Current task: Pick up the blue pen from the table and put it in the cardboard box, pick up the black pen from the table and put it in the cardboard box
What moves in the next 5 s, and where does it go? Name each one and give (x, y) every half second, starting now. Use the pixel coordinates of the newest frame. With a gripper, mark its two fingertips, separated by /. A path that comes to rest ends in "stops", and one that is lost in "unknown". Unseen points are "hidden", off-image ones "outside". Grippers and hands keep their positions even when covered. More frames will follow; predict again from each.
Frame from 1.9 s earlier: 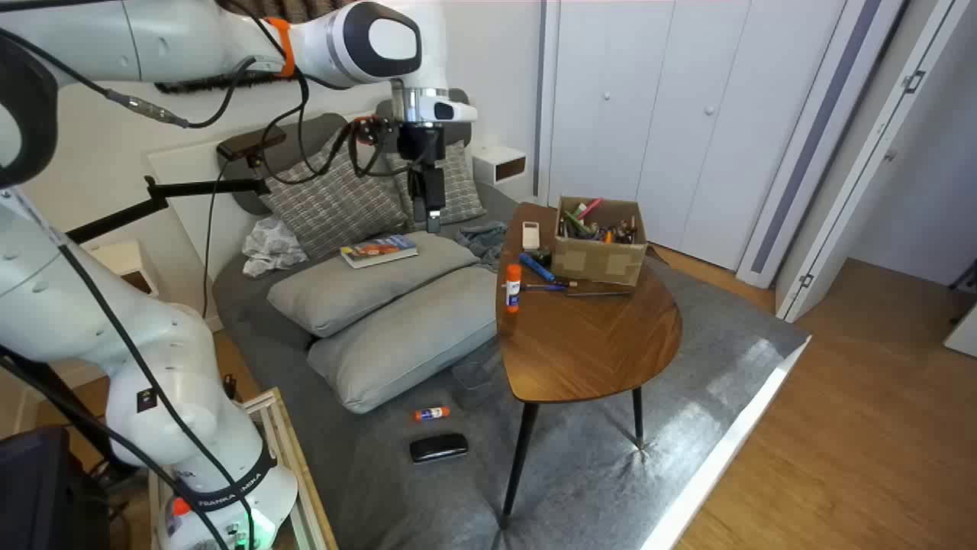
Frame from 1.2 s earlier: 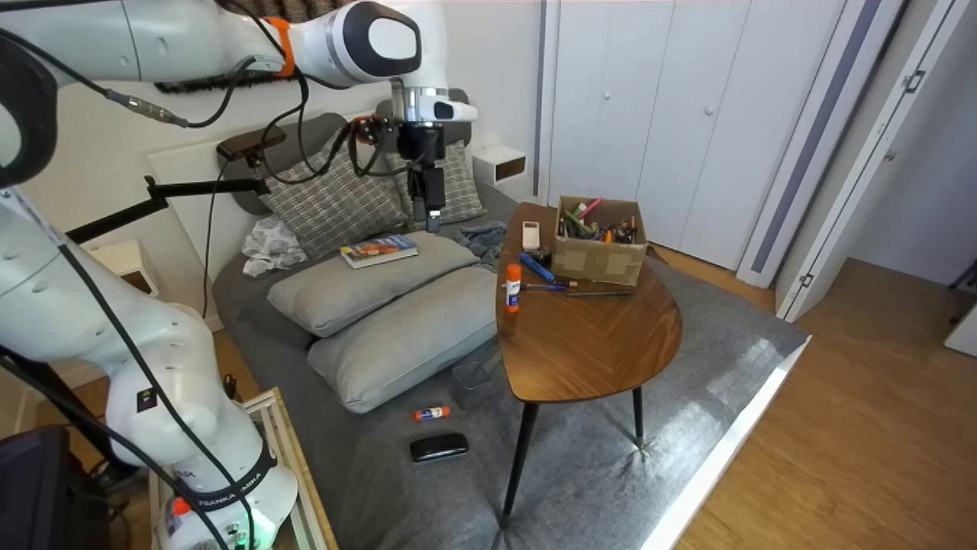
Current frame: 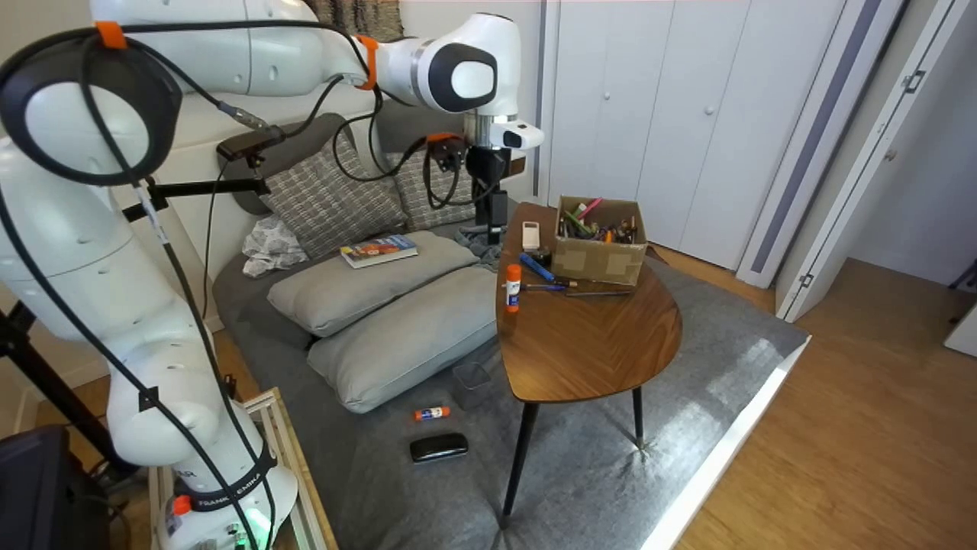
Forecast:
blue pen: (545, 287) (545, 287) (545, 287) (545, 287) (545, 287) (545, 287) (545, 287) (546, 284) (548, 276) (548, 263) (547, 251)
gripper: (494, 244)/(483, 226) (523, 245)/(509, 228) (539, 262)/(522, 243) (537, 269)/(520, 249) (535, 283)/(521, 263) (537, 297)/(527, 280) (538, 293)/(534, 286) (537, 293)/(535, 288) (537, 286)/(536, 283) (539, 268)/(538, 266) (538, 254)/(538, 251)

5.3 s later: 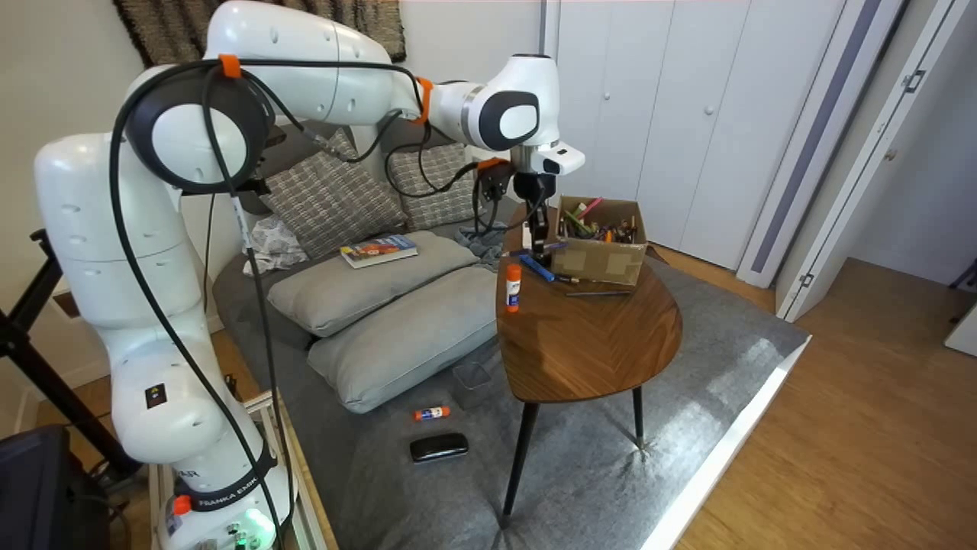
blue pen: (547, 249) (569, 230) (591, 212) (605, 218) (609, 224) (609, 227) (608, 231) (608, 231) (608, 231) hidden hidden
gripper: (539, 253)/(539, 251) (559, 225)/(559, 222) (586, 214)/(585, 211) (601, 223)/(601, 219) (607, 229)/(607, 226) (601, 233)/(601, 222) (604, 233)/(602, 208) (602, 241)/(597, 218) (600, 254)/(593, 234) (601, 275)/(591, 253) (599, 301)/(588, 277)

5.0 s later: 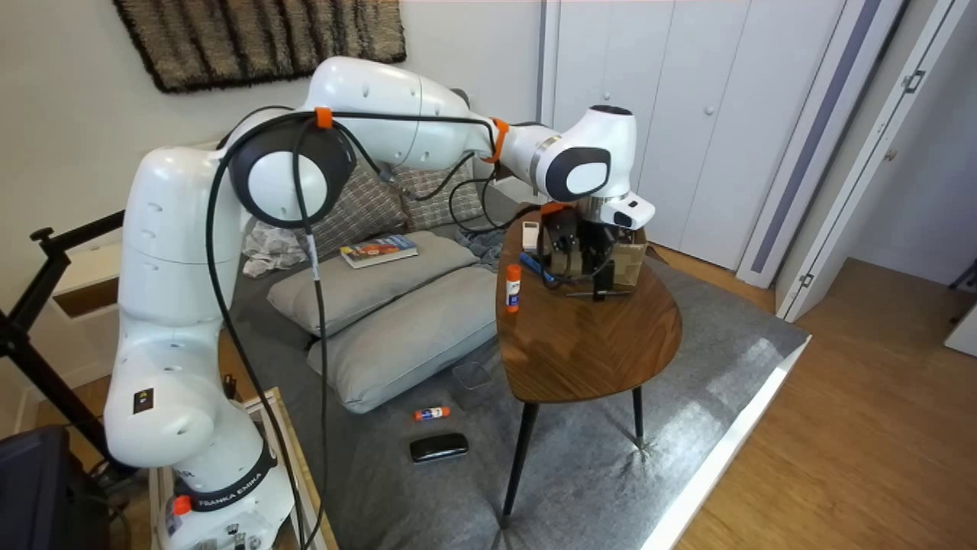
black pen: (598, 293) (598, 293) (598, 293) (598, 293) (598, 293) (600, 296) (612, 293) (632, 274) (630, 224) (609, 207) (609, 220)
gripper: (599, 301)/(588, 277) (599, 304)/(588, 280) (600, 311)/(591, 292) (604, 309)/(595, 289) (603, 312)/(594, 294) (602, 306)/(598, 298) (603, 305)/(602, 303) (627, 280)/(626, 277) (622, 225)/(621, 223) (603, 212)/(602, 209) (603, 223)/(601, 214)

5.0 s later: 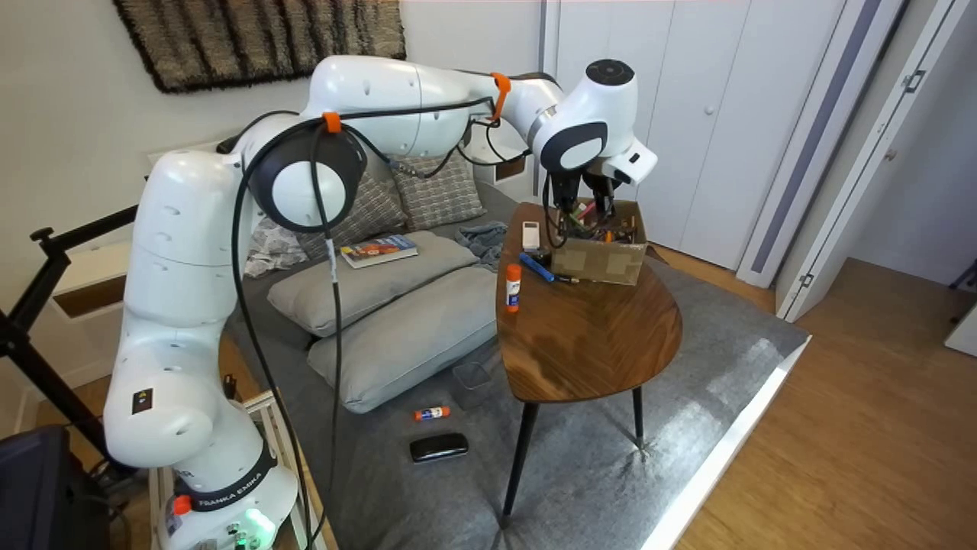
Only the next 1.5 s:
gripper: (603, 223)/(601, 214) (606, 221)/(599, 196) (589, 204)/(570, 182) (556, 207)/(533, 197)

